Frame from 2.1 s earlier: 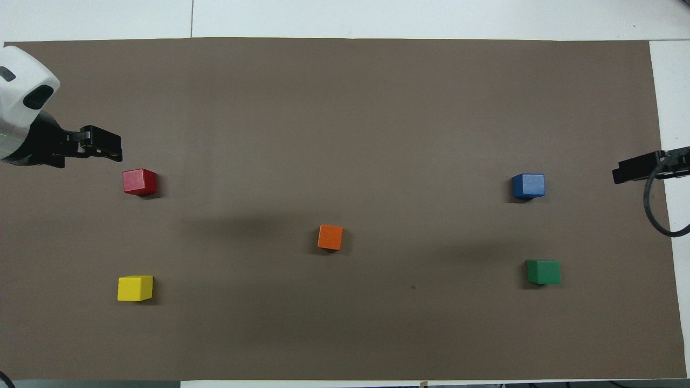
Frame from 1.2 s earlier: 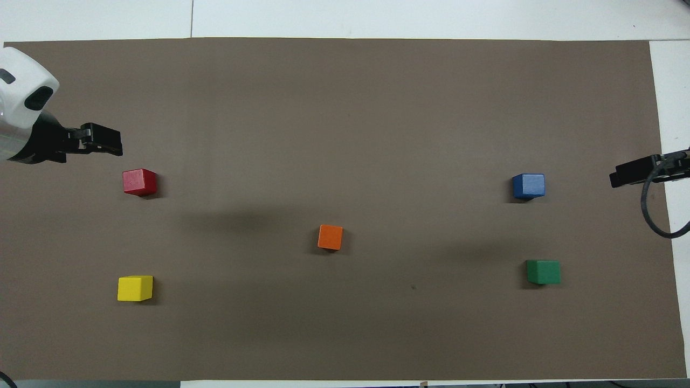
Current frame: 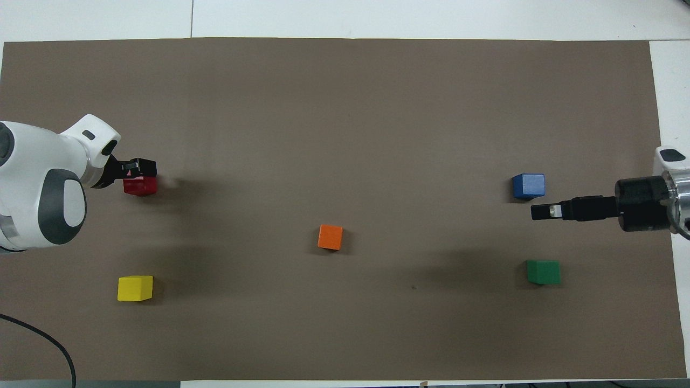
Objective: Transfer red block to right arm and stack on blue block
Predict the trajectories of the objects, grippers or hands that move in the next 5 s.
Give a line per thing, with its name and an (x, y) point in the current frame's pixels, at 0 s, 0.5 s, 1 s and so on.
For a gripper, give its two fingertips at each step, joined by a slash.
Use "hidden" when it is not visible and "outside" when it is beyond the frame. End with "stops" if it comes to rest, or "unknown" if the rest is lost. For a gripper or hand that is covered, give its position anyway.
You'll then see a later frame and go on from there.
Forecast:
red block: (139, 182) (139, 182) (150, 186) (197, 204) (297, 234) (368, 238) (371, 259) (370, 271) (367, 273) (365, 272) (374, 261)
robot's left gripper: (153, 170)/(114, 176) (158, 176)/(130, 180) (157, 169)/(134, 177) (213, 189)/(190, 211) (319, 209)/(313, 248) (370, 223)/(378, 262) (370, 251)/(380, 287) (367, 253)/(377, 288) (365, 254)/(374, 289) (346, 236)/(356, 301) (238, 201)/(225, 263)
robot's right gripper: (532, 212)/(530, 213) (498, 223)/(521, 223) (441, 223)/(487, 218) (403, 242)/(462, 234) (375, 252)/(432, 241) (358, 256)/(409, 243) (346, 265)/(398, 251) (344, 268)/(383, 258) (346, 268)/(376, 260) (345, 268)/(375, 260) (353, 255)/(382, 246)

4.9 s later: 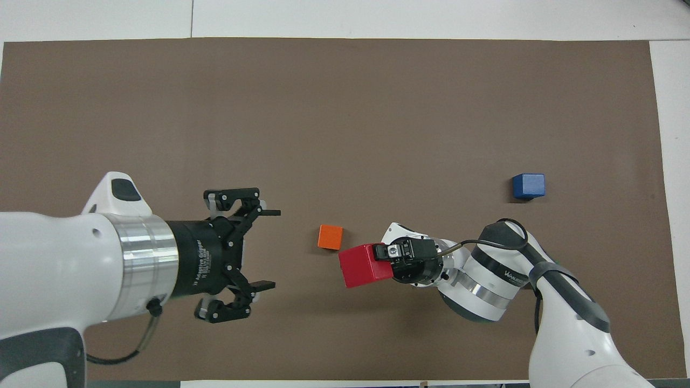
red block: (365, 265) (398, 250) (446, 246) (483, 246) (523, 234) (560, 220) (568, 207) (549, 191) (543, 187) (538, 184) (537, 182)
robot's left gripper: (271, 211)/(267, 277) (160, 191)/(121, 234) (113, 180)/(56, 195) (101, 166)/(46, 179) (115, 182)/(58, 193) (121, 182)/(66, 191) (125, 177)/(70, 186) (125, 175)/(70, 184) (125, 170)/(70, 176) stops
robot's right gripper: (346, 259)/(376, 251) (377, 247)/(404, 236) (421, 242)/(443, 230) (465, 246)/(474, 240) (512, 231)/(504, 230) (564, 211)/(541, 213) (579, 198)/(551, 200) (555, 184)/(530, 186) (551, 179)/(527, 180) (547, 177)/(524, 177) (544, 177)/(522, 177)

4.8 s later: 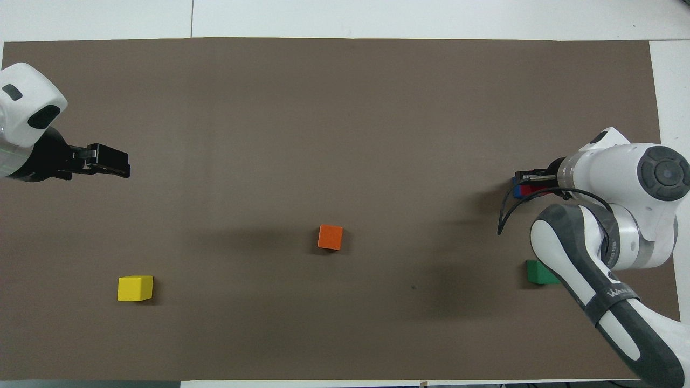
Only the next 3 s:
robot's left gripper: (126, 169)/(71, 171) (126, 169)/(71, 171) (129, 170)/(74, 173) (128, 178)/(73, 180) (117, 178)/(60, 181) stops
robot's right gripper: (544, 177)/(522, 177) (553, 178)/(517, 178) (566, 177)/(524, 177) (615, 169)/(564, 172) (659, 190)/(601, 195) (674, 173)/(615, 179) (679, 165)/(619, 171)

